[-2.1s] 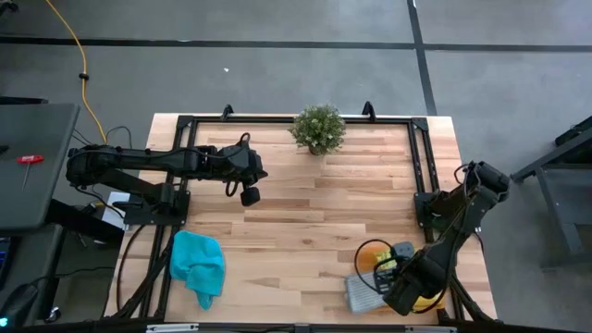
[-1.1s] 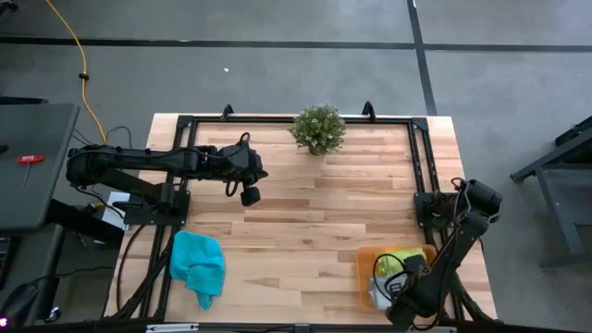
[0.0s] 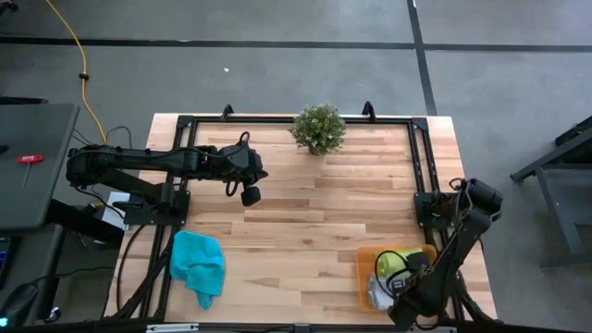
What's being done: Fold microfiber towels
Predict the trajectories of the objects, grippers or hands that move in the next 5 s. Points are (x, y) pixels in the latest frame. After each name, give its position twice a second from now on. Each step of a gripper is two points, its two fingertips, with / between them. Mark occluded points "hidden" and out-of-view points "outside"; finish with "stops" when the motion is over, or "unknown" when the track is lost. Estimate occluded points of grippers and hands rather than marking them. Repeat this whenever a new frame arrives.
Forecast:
teal microfiber towel: (198, 265) (198, 265) (198, 265) (198, 265) (198, 265) (198, 265) (199, 262) (201, 256) (212, 246) (265, 229) (289, 221)
robot's left gripper: (267, 175)/(267, 175) (269, 179)/(269, 179) (260, 179)/(260, 179) (244, 165)/(244, 165) (243, 189)/(242, 197) (214, 261)/(207, 272) (207, 292)/(201, 303) (207, 278)/(203, 289) (226, 252)/(226, 253) (287, 227)/(287, 227) (297, 202)/(297, 202)
robot's right gripper: (425, 287)/(441, 285) (361, 289)/(370, 278) (345, 216)/(352, 204) (326, 196)/(329, 188) (324, 189)/(328, 178) (325, 190)/(329, 181) (325, 192)/(329, 183) (325, 192)/(329, 183) (325, 192)/(329, 183) (325, 193)/(329, 184) (320, 208)/(323, 198)

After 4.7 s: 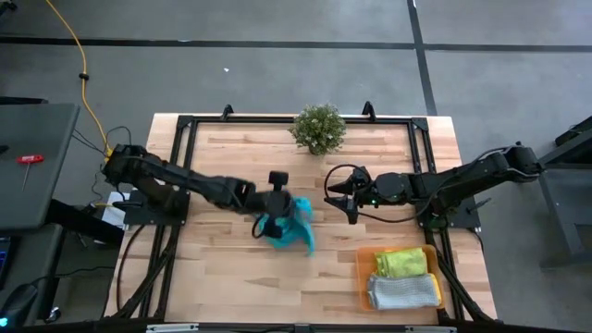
teal microfiber towel: (287, 224) (291, 218) (285, 206) (293, 165) (291, 199) (291, 225) (292, 232) stops
robot's left gripper: (295, 207)/(295, 207) (298, 202)/(298, 202) (293, 186)/(293, 186) (297, 141)/(297, 141) (285, 177)/(285, 177) (284, 207)/(284, 207) (255, 215)/(255, 215) (252, 196)/(255, 205) (262, 222)/(260, 235) (259, 221)/(257, 231) (258, 219)/(257, 224)
robot's right gripper: (324, 198)/(327, 188) (314, 213)/(317, 202) (313, 202)/(316, 188) (329, 173)/(335, 160) (330, 178)/(335, 164) (329, 180)/(334, 166) (328, 183)/(333, 170) stops

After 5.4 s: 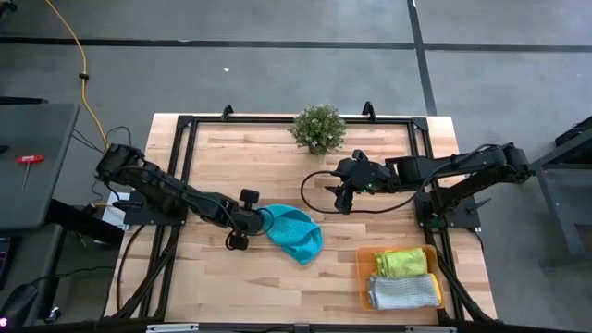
teal microfiber towel: (292, 232) (292, 232) (292, 232) (290, 233) (287, 228) (285, 223) (284, 222) (280, 212) (273, 201) stops
robot's left gripper: (258, 221)/(258, 221) (254, 224)/(251, 232) (256, 224)/(253, 234) (252, 229)/(252, 229) (259, 209)/(259, 209) (260, 188)/(260, 188) (260, 188)/(260, 188) (264, 185)/(264, 185) stops
robot's right gripper: (326, 186)/(331, 174) (326, 184)/(332, 172) (326, 184)/(332, 172) (326, 184)/(332, 172) (326, 188)/(331, 176) (314, 219)/(316, 207) (293, 210)/(296, 199) (293, 211)/(296, 201) (285, 206)/(288, 200) (289, 196)/(292, 190) (297, 192)/(299, 189)

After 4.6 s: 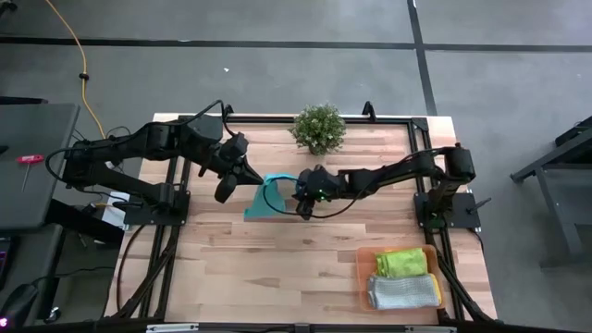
teal microfiber towel: (269, 197) (274, 201) (288, 194) (295, 217) (303, 239) (311, 251) (316, 253) (316, 252) (313, 241) (315, 235) (315, 235)
robot's left gripper: (263, 182)/(263, 182) (262, 182)/(262, 182) (266, 176)/(266, 176) (267, 168)/(267, 168) (252, 218)/(252, 218) (245, 204)/(245, 204) (280, 214)/(280, 214) (303, 222)/(303, 222) (288, 206)/(288, 206) (281, 191)/(281, 191) (291, 207)/(291, 207)
robot's right gripper: (292, 196)/(295, 190) (301, 192)/(301, 191) (323, 181)/(323, 181) (344, 199)/(344, 199) (356, 241)/(356, 241) (341, 222)/(341, 222) (337, 221)/(337, 221) (337, 220)/(337, 220) (348, 214)/(348, 214) (347, 195)/(347, 195) (347, 196)/(347, 196)

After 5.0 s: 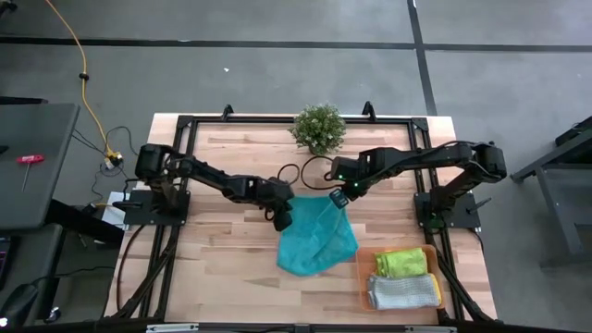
teal microfiber towel: (315, 235) (313, 222) (313, 215) (313, 214) (313, 213) (311, 214) (305, 219) (296, 225) (296, 225) (292, 234) (290, 234)
robot's left gripper: (291, 207)/(291, 207) (278, 191)/(278, 191) (275, 181)/(275, 181) (275, 180)/(275, 180) (278, 200)/(278, 200) (277, 238)/(277, 238) (264, 247)/(264, 247) (257, 261)/(257, 261) (262, 237)/(262, 237) (260, 260)/(260, 260) (256, 216)/(256, 216)
robot's right gripper: (347, 196)/(347, 196) (349, 189)/(349, 189) (350, 186)/(350, 186) (351, 175)/(359, 170) (340, 212)/(345, 202) (334, 229)/(338, 217) (331, 228)/(336, 216) (330, 226)/(334, 214) (329, 225)/(333, 213) (329, 224)/(333, 213) (324, 210)/(330, 200)

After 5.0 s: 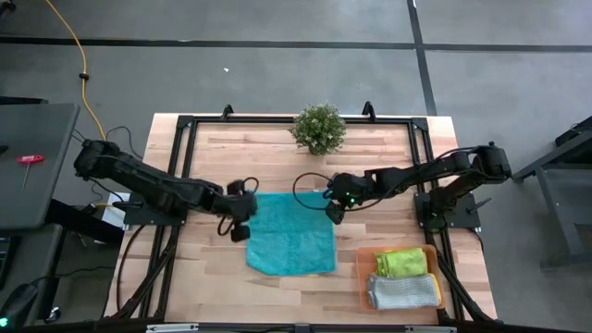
teal microfiber towel: (290, 234) (290, 234) (290, 234) (290, 234) (290, 234) (290, 234) (292, 226) (294, 219) (295, 214) (294, 220) (293, 226)
robot's left gripper: (256, 216)/(256, 216) (254, 182)/(257, 187) (244, 190)/(250, 193) (248, 195)/(254, 198) (252, 194)/(255, 195) (254, 194)/(254, 194) (254, 194)/(254, 194) (256, 191)/(256, 191) (262, 171)/(262, 171) (252, 190)/(252, 190) (252, 218)/(252, 218)
robot's right gripper: (324, 210)/(330, 200) (322, 206)/(328, 196) (322, 204)/(329, 194) (322, 204)/(329, 194) (332, 194)/(342, 187) (324, 200)/(332, 192) (325, 194)/(331, 189) (328, 191)/(329, 191) (336, 176)/(336, 176) (336, 204)/(336, 204) (338, 222)/(338, 222)

